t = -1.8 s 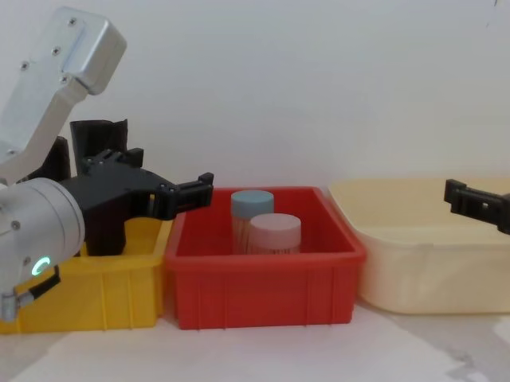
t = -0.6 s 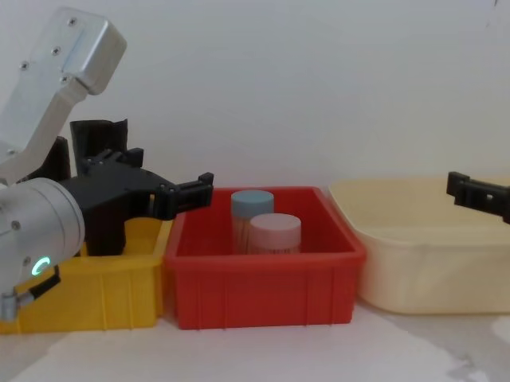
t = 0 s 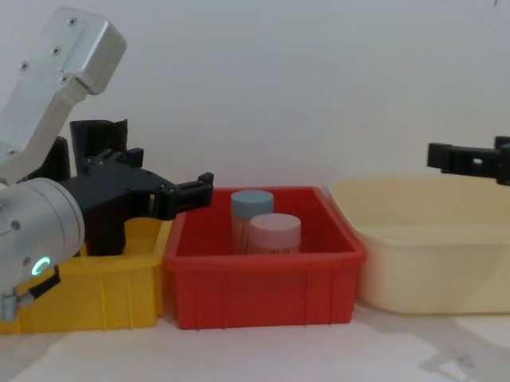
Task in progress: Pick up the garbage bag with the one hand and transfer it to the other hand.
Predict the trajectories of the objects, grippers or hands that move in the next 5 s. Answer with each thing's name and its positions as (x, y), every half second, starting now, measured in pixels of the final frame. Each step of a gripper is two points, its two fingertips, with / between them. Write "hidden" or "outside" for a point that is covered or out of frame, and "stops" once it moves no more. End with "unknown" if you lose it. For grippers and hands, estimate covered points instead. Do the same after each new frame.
pink-lidded toothpick jar: (274, 256) (274, 256) (274, 256) (274, 256) (274, 256) (274, 256) (273, 256) (276, 244) (295, 201) (324, 140) (381, 128)
robot's right gripper: (431, 153)/(494, 141) (360, 166)/(412, 149) (323, 191)/(368, 168) (296, 209)/(335, 181) (273, 227)/(309, 197) (258, 237)/(294, 206) (255, 240)/(285, 214) (258, 236)/(280, 215) (282, 173)/(305, 154) (308, 118)/(331, 100) (365, 109)/(389, 89)

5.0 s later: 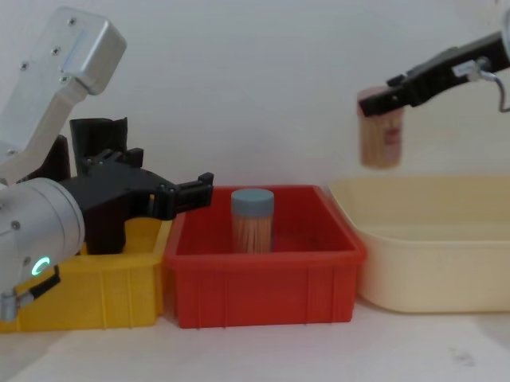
pink-lidded toothpick jar: (381, 128) (435, 224) (453, 233) (471, 241) (485, 248) stops
black garbage bag roll: (49, 213) (49, 213) (49, 213) (49, 213) (49, 213) (49, 213) (49, 213) (49, 213) (49, 213) (59, 212) (68, 208)
robot's left gripper: (146, 150)/(213, 175) (146, 150)/(213, 175) (147, 149)/(213, 174) (162, 134)/(229, 157) (126, 140)/(196, 159) (51, 157)/(131, 173) outside/(72, 187) outside/(59, 169) (23, 138)/(92, 155) (68, 148)/(115, 157) (84, 150)/(115, 155)
robot's right gripper: (365, 109)/(389, 89) (407, 146)/(436, 120) (420, 161)/(454, 129) (424, 166)/(459, 133) stops

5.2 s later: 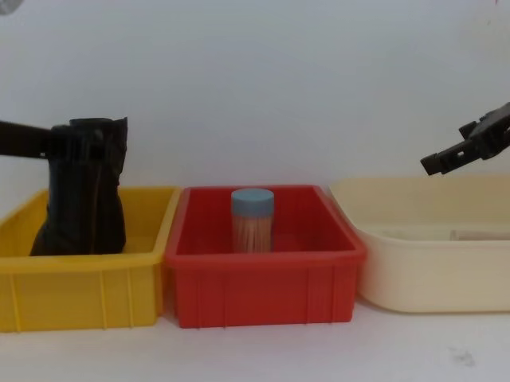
black garbage bag roll: (70, 205) (83, 130) (142, 88) (211, 96) (251, 100) (259, 101) stops
robot's left gripper: (87, 142)/(115, 147) (99, 58)/(123, 62) (151, 19)/(174, 20) (229, 28)/(251, 26) (263, 31)/(285, 28) (274, 32)/(296, 29) stops
robot's right gripper: (426, 167)/(461, 134) (426, 167)/(461, 134) (426, 167)/(461, 134) (424, 166)/(459, 133) (379, 149)/(411, 120) (313, 133)/(344, 117) (277, 146)/(307, 139) (257, 150)/(287, 148) (253, 127)/(283, 130) (248, 121)/(278, 125) (244, 120)/(274, 124)

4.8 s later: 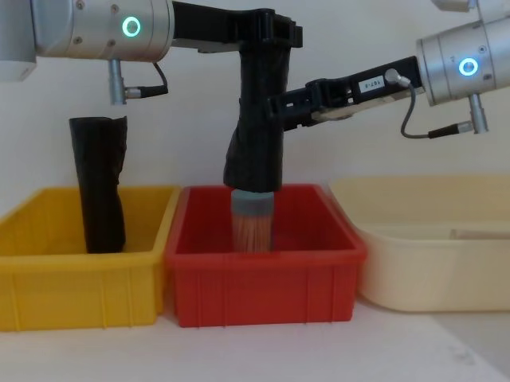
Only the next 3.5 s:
black garbage bag roll: (260, 103) (262, 103) (264, 102) (273, 101) (318, 114) (379, 140) (435, 169) (480, 193)
robot's left gripper: (278, 32)/(299, 29) (277, 32)/(299, 29) (278, 32)/(299, 29) (273, 33)/(306, 28) (261, 35)/(318, 26) stops
robot's right gripper: (247, 120)/(277, 124) (239, 123)/(270, 125) (241, 126)/(260, 127) (246, 123)/(264, 124) (289, 127)/(309, 127) (373, 135)/(394, 133) (455, 136)/(485, 131) (484, 137)/outside

